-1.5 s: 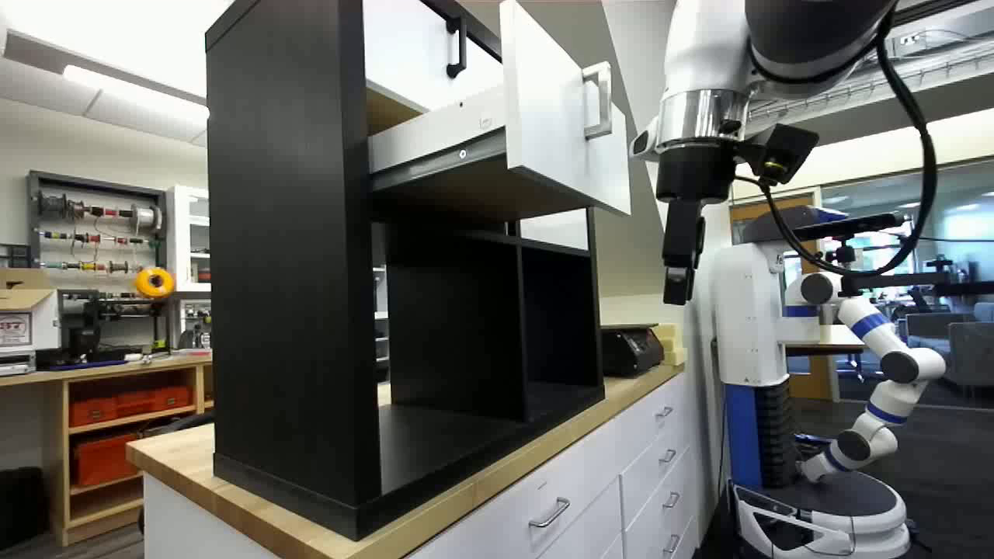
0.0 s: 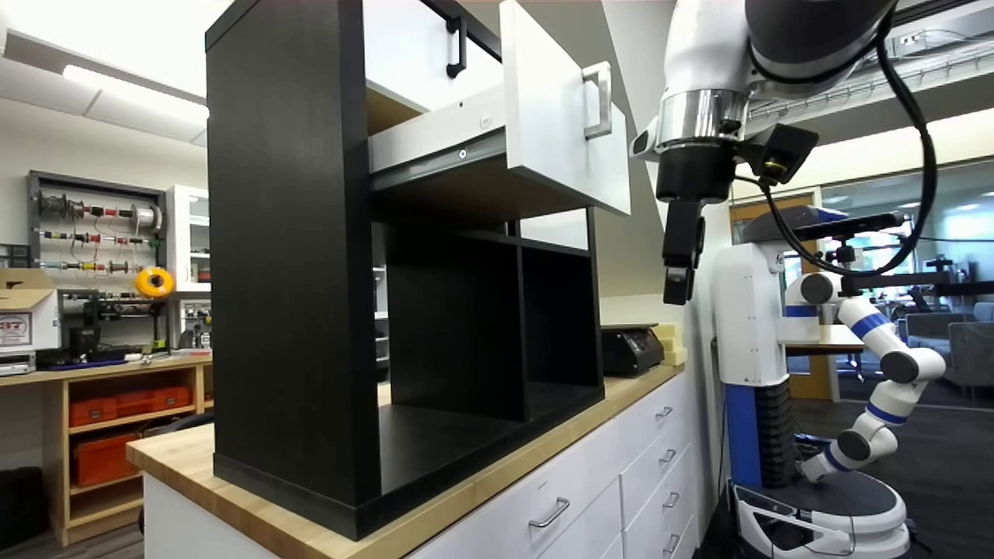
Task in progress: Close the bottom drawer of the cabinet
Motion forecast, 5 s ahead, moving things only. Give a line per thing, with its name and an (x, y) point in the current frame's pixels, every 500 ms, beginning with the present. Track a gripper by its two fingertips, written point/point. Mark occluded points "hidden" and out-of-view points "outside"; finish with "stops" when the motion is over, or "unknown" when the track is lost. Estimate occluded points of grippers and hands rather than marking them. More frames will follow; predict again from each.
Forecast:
gripper: (681, 299)/(674, 305) (681, 300)/(674, 305) (700, 293)/(698, 298) (707, 253)/(707, 252) (692, 219)/(689, 217) (663, 184)/(656, 181) (632, 160)/(618, 155) (616, 138)/(598, 129) (608, 117)/(588, 104) (599, 103)/(586, 94) (601, 83)/(598, 80)

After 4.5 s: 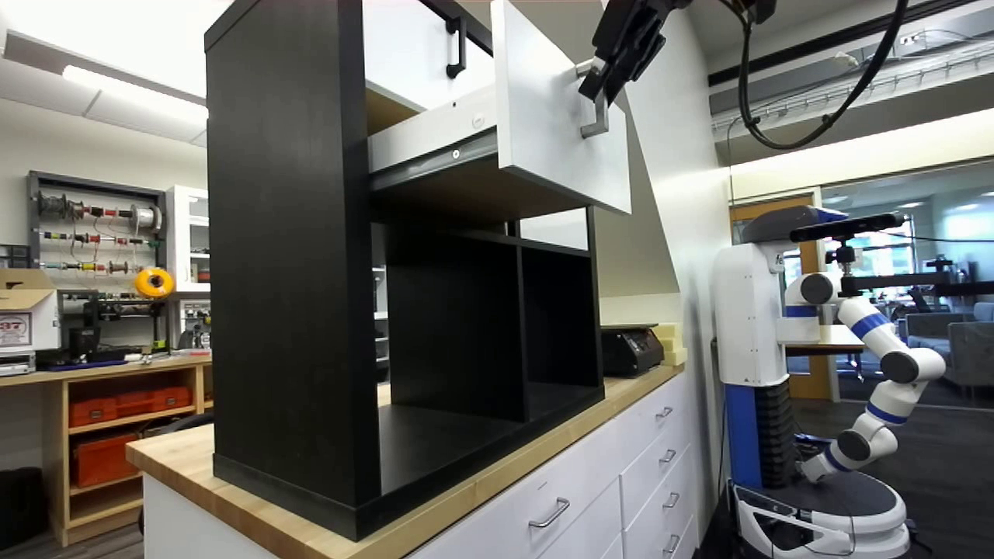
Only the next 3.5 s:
white drawer with silver handle: (502, 141) (503, 141) (503, 141) (491, 144) (471, 148) (449, 153) (431, 158) (430, 158)
gripper: (599, 104)/(586, 95) (601, 83)/(598, 80) (603, 87)/(599, 84) (584, 94)/(581, 92) (543, 109)/(539, 106) (504, 123)/(499, 121) (466, 145)/(461, 143) (493, 227)/(474, 227)

